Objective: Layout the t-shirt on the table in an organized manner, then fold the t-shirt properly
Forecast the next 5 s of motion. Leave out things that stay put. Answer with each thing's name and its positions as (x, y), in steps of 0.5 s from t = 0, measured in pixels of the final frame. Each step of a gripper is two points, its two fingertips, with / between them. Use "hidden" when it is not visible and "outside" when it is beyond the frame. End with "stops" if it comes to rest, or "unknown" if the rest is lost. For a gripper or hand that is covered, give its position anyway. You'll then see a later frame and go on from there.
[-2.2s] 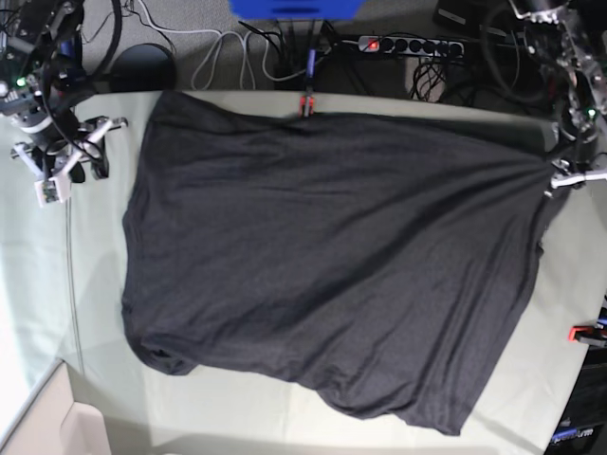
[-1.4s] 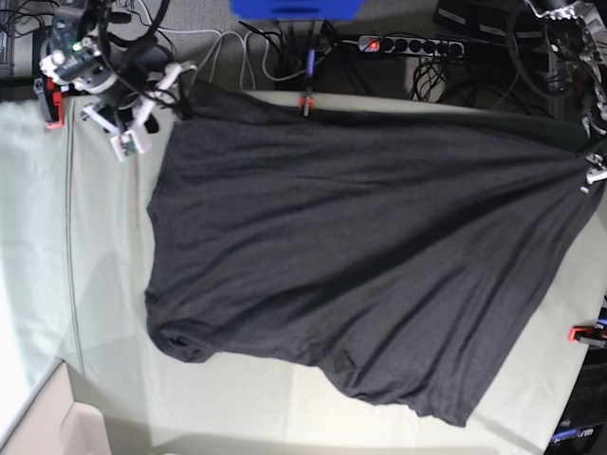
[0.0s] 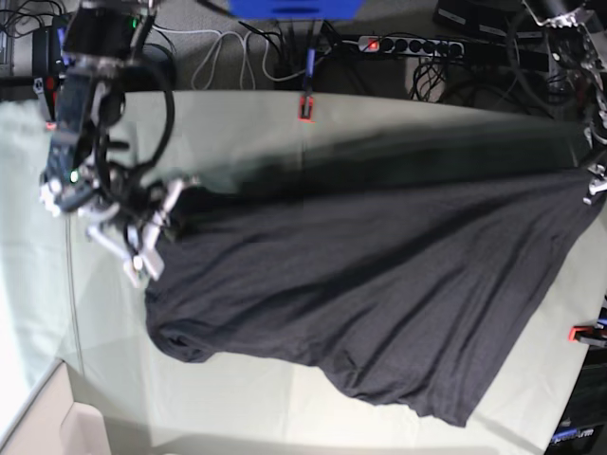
dark grey t-shirt: (377, 280) (377, 282) (377, 283) (377, 283) (377, 283) (377, 283) (377, 283) (377, 283) (377, 283) (374, 283) (359, 260)
robot's left gripper: outside outside outside outside/(605, 201) outside outside outside outside outside outside/(605, 205) outside
robot's right gripper: (174, 225)/(172, 226) (202, 265)/(184, 273) (206, 236)/(180, 246) (211, 224)/(186, 232) (201, 228)/(200, 228) (199, 227)/(188, 230) (205, 225)/(182, 232) (207, 226)/(184, 233) (198, 224)/(197, 224) (172, 224)/(170, 224) (140, 139)/(138, 139)

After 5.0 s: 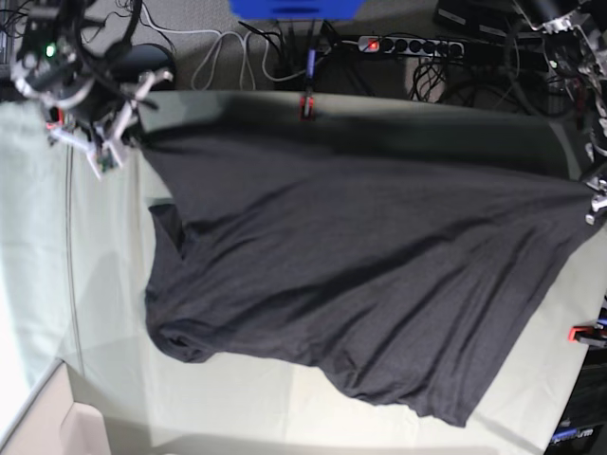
dark grey t-shirt: (359, 262) (351, 244) (349, 232) (353, 233) (356, 236) (357, 236) (358, 236) (358, 236) (358, 236) (359, 236) (352, 243)
robot's left gripper: outside (602, 191)/(602, 192) (585, 162)/(584, 163) (580, 158)/(579, 159) (581, 157)/(581, 158) (590, 161)/(589, 162) (590, 163)/(590, 164) (591, 167)/(591, 168) (591, 167)/(591, 168) (591, 167)/(591, 168) (602, 183)/(601, 184)
robot's right gripper: (141, 143)/(139, 143) (110, 71)/(108, 71) (151, 31)/(149, 32) (174, 34)/(151, 43) (169, 87)/(144, 93) (182, 100)/(158, 104) (172, 71)/(171, 71) (141, 101)/(140, 101) (170, 94)/(144, 96) (199, 99)/(186, 101) (150, 91)/(148, 92)

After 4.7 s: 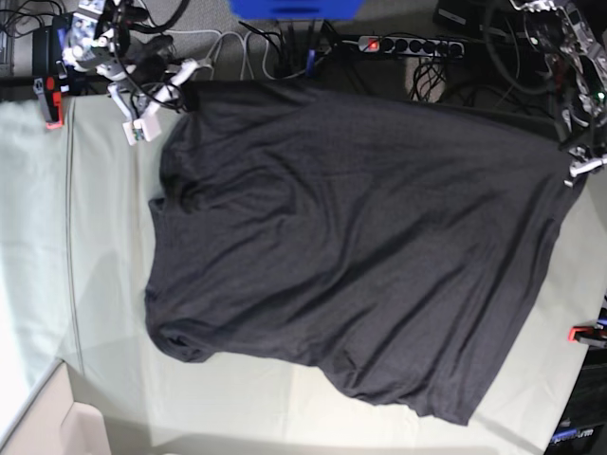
dark grey t-shirt: (359, 236) (347, 248) (346, 252) (344, 259) (339, 269) (340, 275) stops
robot's left gripper: (592, 168)/(591, 170) (600, 184)/(600, 186) (603, 194)/(602, 195) outside (584, 263)/(583, 264) (569, 268)/(569, 269) (567, 262)/(555, 281) (576, 223)/(558, 249) (566, 213)/(548, 237) (558, 225)/(557, 227) (568, 224)/(567, 226)
robot's right gripper: (190, 99)/(188, 99) (124, 120)/(122, 120) (135, 136)/(133, 136) (152, 153)/(149, 153) (146, 189)/(144, 189) (151, 222)/(149, 222) (153, 245)/(142, 246) (158, 230)/(130, 232) (149, 234)/(121, 237) (150, 190)/(122, 194) (149, 165)/(123, 167)

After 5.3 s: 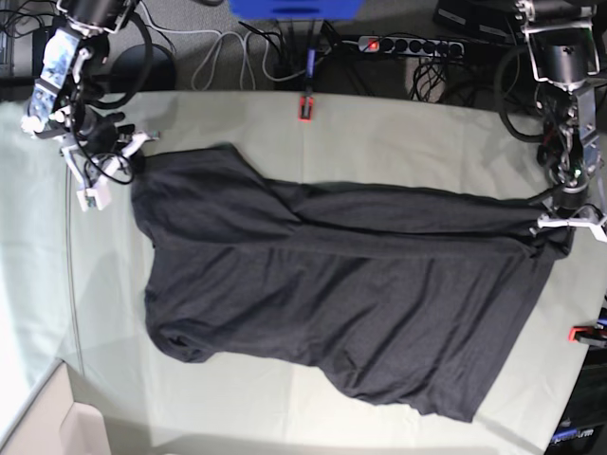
dark grey t-shirt: (342, 278) (347, 282) (349, 284) (349, 284) (350, 284) (344, 273) (331, 255) (322, 244) (323, 249) (325, 237) (325, 227)
robot's left gripper: (568, 224)/(567, 226) (568, 224)/(567, 225) (569, 224)/(567, 225) (569, 226)/(568, 228) (569, 226)/(567, 227) (569, 224)/(567, 226) (574, 205)/(572, 207) (561, 174)/(559, 176) (574, 179)/(572, 180) (582, 174)/(580, 175) (571, 144)/(569, 146)
robot's right gripper: (138, 166)/(137, 166) (123, 232)/(122, 232) (155, 291)/(153, 291) (142, 250)/(114, 252) (165, 211)/(138, 213) (161, 205)/(158, 205) (100, 183)/(97, 184) (60, 144)/(57, 145) (63, 145)/(61, 145) (72, 139)/(70, 140) (92, 110)/(90, 110)

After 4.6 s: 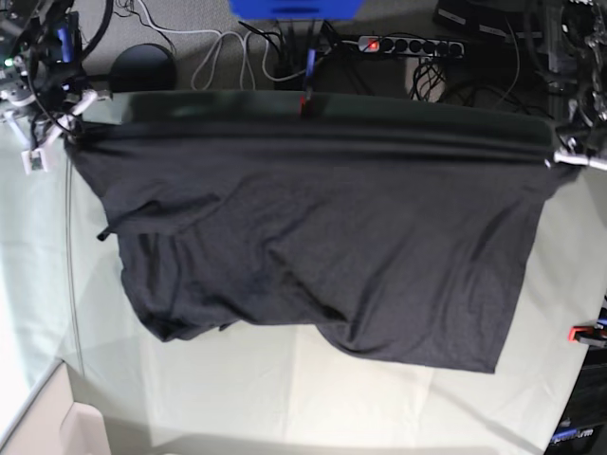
dark grey t-shirt: (325, 235) (325, 225) stops
robot's left gripper: (578, 162)/(576, 163) (567, 142)/(565, 143) (566, 137)/(551, 151) (580, 161)/(562, 176) (591, 205)/(574, 221) (578, 276)/(565, 297) (563, 289)/(543, 304) (528, 284)/(507, 292) (535, 285)/(512, 286) (525, 280)/(503, 281) (512, 272)/(512, 272)
robot's right gripper: (77, 133)/(75, 134) (96, 107)/(93, 108) (95, 103)/(91, 103) (76, 124)/(55, 125) (62, 160)/(42, 160) (131, 278)/(112, 280) (137, 286)/(120, 285) (151, 271)/(134, 270) stops

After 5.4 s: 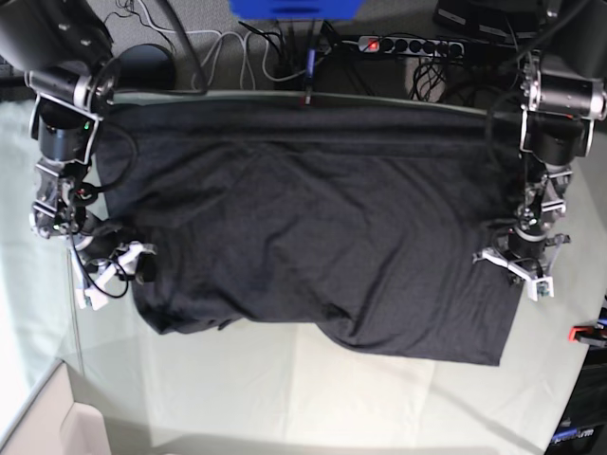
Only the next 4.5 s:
dark grey t-shirt: (322, 224) (323, 224) (324, 223) (323, 219) (321, 213) (319, 207) (317, 199) (314, 191) (312, 183) (312, 183)
robot's left gripper: (513, 278)/(513, 278) (513, 295)/(513, 295) (516, 290)/(516, 290) (516, 292)/(515, 292) (535, 286)/(535, 287) (555, 277)/(554, 277) (570, 259)/(570, 260) (556, 218)/(555, 218) (571, 199)/(545, 210) (575, 248)/(547, 263)
robot's right gripper: (152, 270)/(135, 270) (152, 271)/(135, 270) (150, 269)/(141, 269) (130, 273)/(128, 273) (125, 263)/(123, 264) (101, 240)/(99, 240) (71, 206)/(69, 206) (98, 170)/(97, 170) (91, 170)/(67, 172) (81, 201)/(55, 201)

